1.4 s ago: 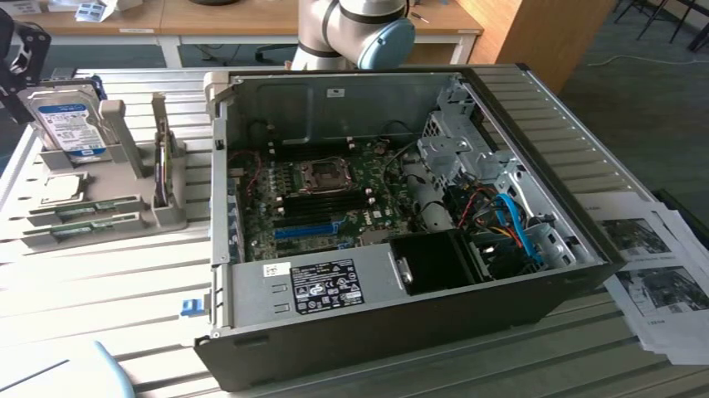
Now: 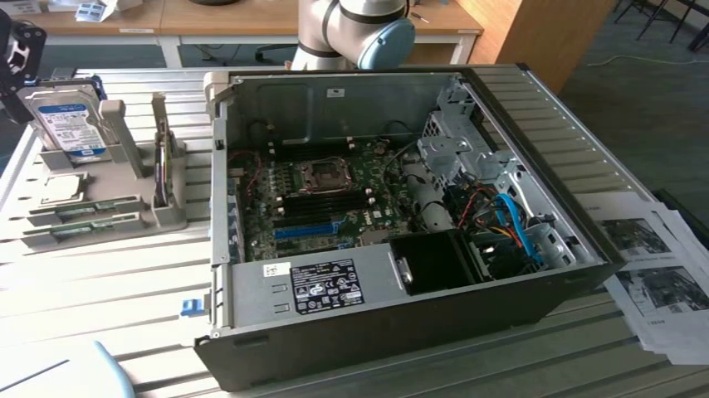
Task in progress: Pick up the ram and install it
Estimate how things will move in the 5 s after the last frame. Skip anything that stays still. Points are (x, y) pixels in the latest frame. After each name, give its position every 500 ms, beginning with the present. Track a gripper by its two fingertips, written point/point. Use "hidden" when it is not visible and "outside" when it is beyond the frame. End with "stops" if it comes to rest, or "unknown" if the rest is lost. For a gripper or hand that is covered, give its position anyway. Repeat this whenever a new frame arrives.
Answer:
black two-finger gripper: (24, 122)/(43, 101) (24, 122)/(41, 101) (23, 122)/(39, 101) (23, 122)/(37, 101) (22, 122)/(34, 101) (22, 122)/(32, 101) (21, 122)/(30, 102) (21, 122)/(28, 102) stops

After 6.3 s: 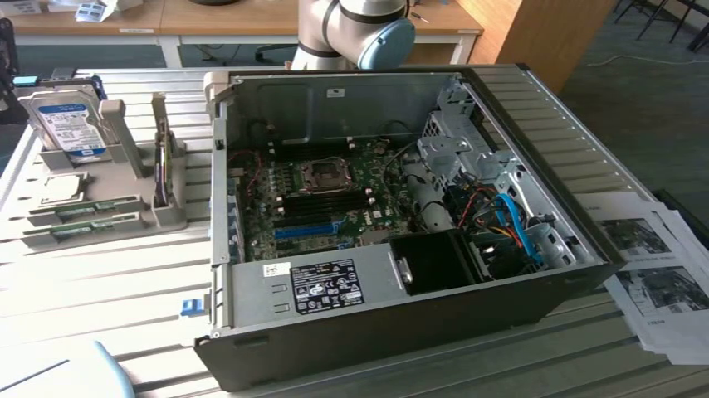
black two-finger gripper: (18, 123)/(23, 104) (18, 123)/(23, 104) (18, 123)/(23, 104) (18, 123)/(23, 104) (18, 123)/(23, 104) (18, 123)/(23, 104) (18, 124)/(24, 106) (19, 127)/(25, 108) (22, 133)/(29, 114) (25, 138)/(33, 119) (28, 143)/(37, 124)

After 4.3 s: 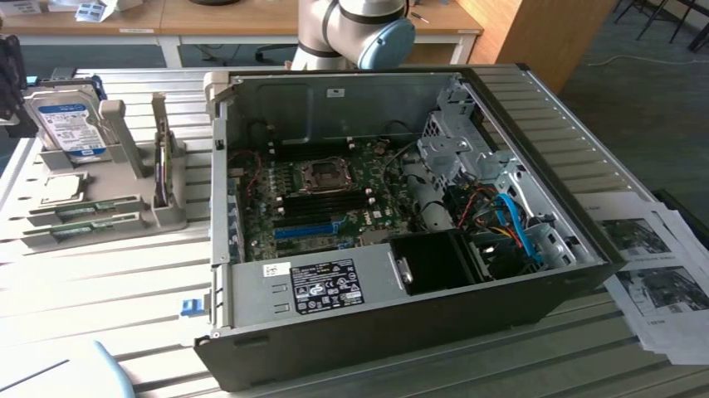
black two-finger gripper: (23, 136)/(31, 117) (27, 141)/(35, 122) (30, 146)/(39, 127) (33, 150)/(42, 131) (35, 154)/(44, 135) (38, 157)/(47, 139) (40, 161)/(49, 142) (42, 165)/(51, 146) stops

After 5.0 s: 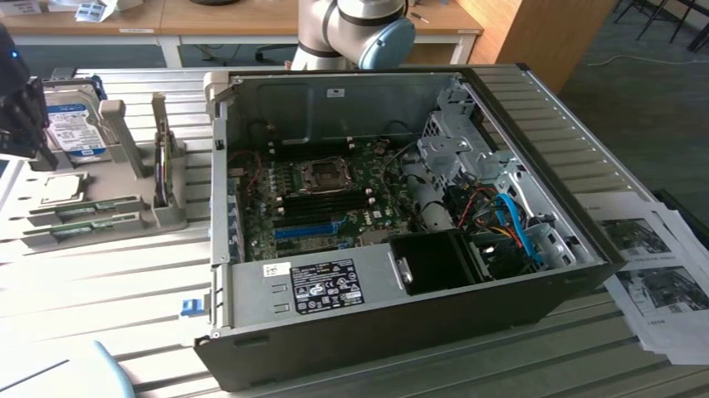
black two-finger gripper: (43, 170)/(52, 151) (45, 172)/(53, 153) (47, 174)/(56, 156) (50, 179)/(59, 160) (51, 181)/(60, 163) (52, 184)/(61, 166) (50, 187)/(61, 169) (50, 188)/(61, 170) (52, 191)/(63, 173) stops

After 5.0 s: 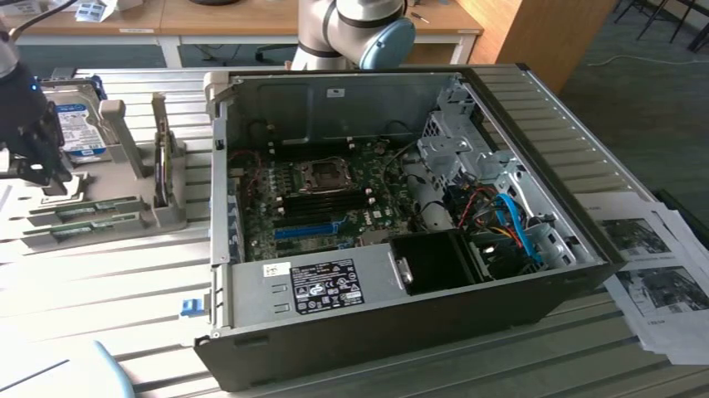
black two-finger gripper: (54, 195)/(64, 177) (53, 199)/(63, 182) (52, 203)/(62, 186) (51, 207)/(61, 189) (53, 209)/(63, 192) (55, 212)/(64, 194) (57, 214)/(66, 197) (59, 217)/(68, 199) stops

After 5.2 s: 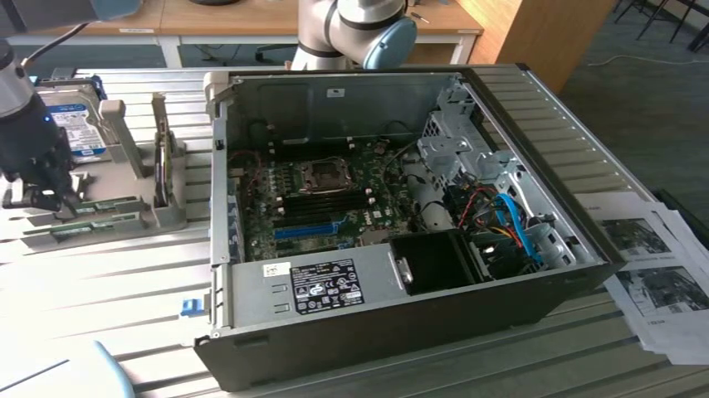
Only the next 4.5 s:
black two-finger gripper: (64, 218)/(73, 200) (66, 218)/(75, 200) (68, 218)/(77, 200) (69, 219)/(78, 201) (70, 220)/(79, 202) (71, 220)/(80, 203) (73, 221)/(82, 203) (77, 221)/(86, 203) (85, 220)/(93, 202) (87, 220)/(95, 202)

